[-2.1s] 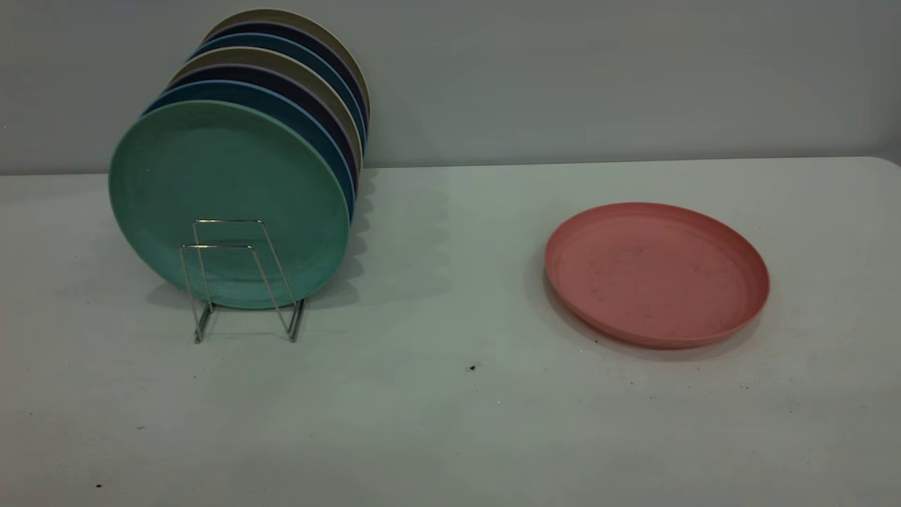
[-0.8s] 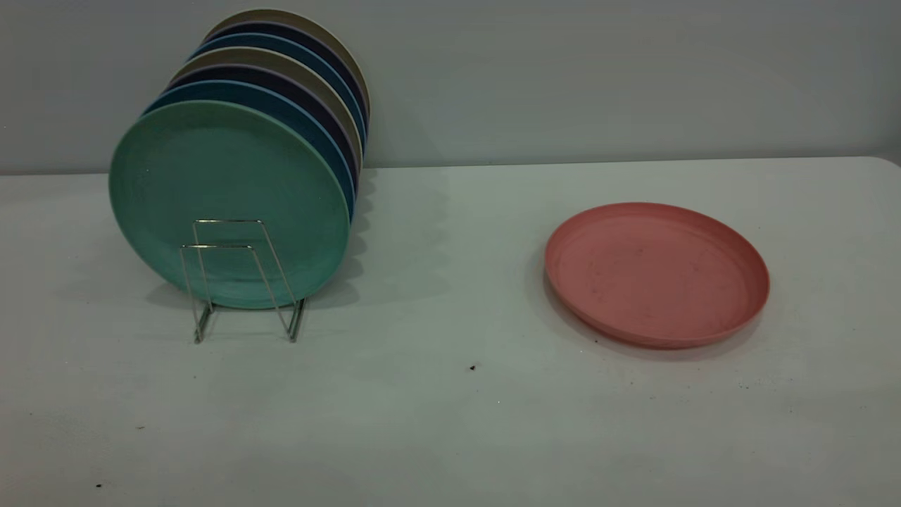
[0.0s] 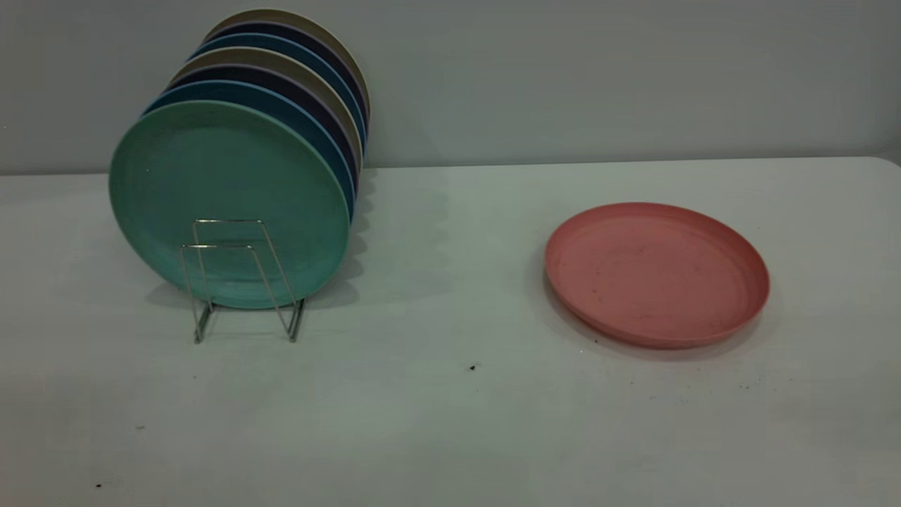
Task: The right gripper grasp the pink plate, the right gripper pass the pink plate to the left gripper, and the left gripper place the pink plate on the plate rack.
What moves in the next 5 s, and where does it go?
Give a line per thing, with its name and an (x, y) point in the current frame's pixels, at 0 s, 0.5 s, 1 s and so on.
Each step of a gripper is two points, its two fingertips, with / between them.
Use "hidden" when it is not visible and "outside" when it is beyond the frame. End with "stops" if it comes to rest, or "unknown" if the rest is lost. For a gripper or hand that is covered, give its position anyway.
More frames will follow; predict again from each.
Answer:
pink plate: (656, 275) (656, 275) (656, 275) (656, 275) (656, 275) (627, 269) (578, 259) (513, 232) (525, 202) (423, 161) (282, 119)
robot's left gripper: outside outside (109, 100)/(160, 85) (326, 147)/(369, 138) (353, 147)/(398, 138) (353, 147)/(398, 138) (374, 175)/(419, 160) (413, 197)/(444, 185) (427, 186)/(433, 183) (372, 79)/(376, 80) outside
robot's right gripper: outside outside (769, 216)/(826, 236) (737, 245)/(782, 267) (730, 284)/(770, 308) (727, 305)/(731, 308) (675, 282)/(676, 282) (607, 243)/(608, 244) (609, 168)/(620, 177) outside outside

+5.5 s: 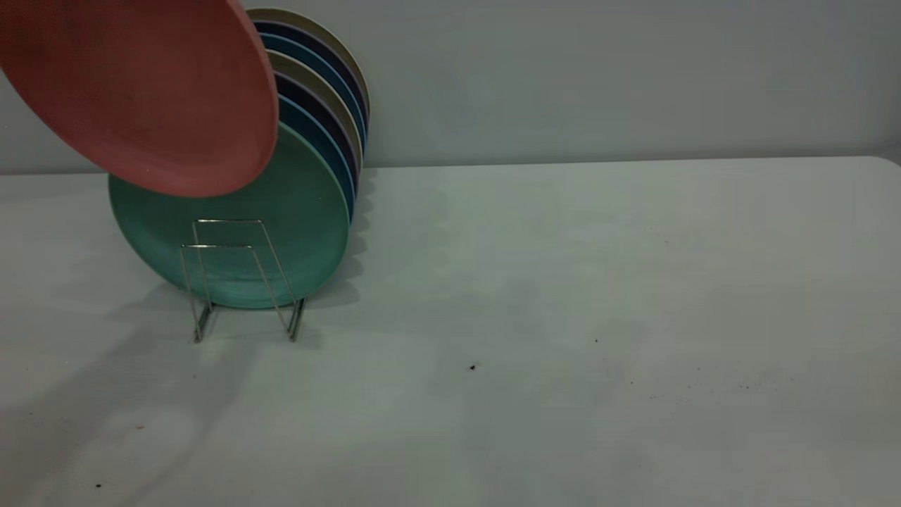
pink plate: (135, 75) (143, 94) (152, 115) (170, 148) (185, 185) (201, 222) (210, 226) stops
robot's left gripper: outside outside (138, 7)/(137, 14) (158, 47)/(158, 53) (172, 85)/(171, 92) (181, 87)/(177, 122) (176, 61)/(173, 103) outside outside outside outside

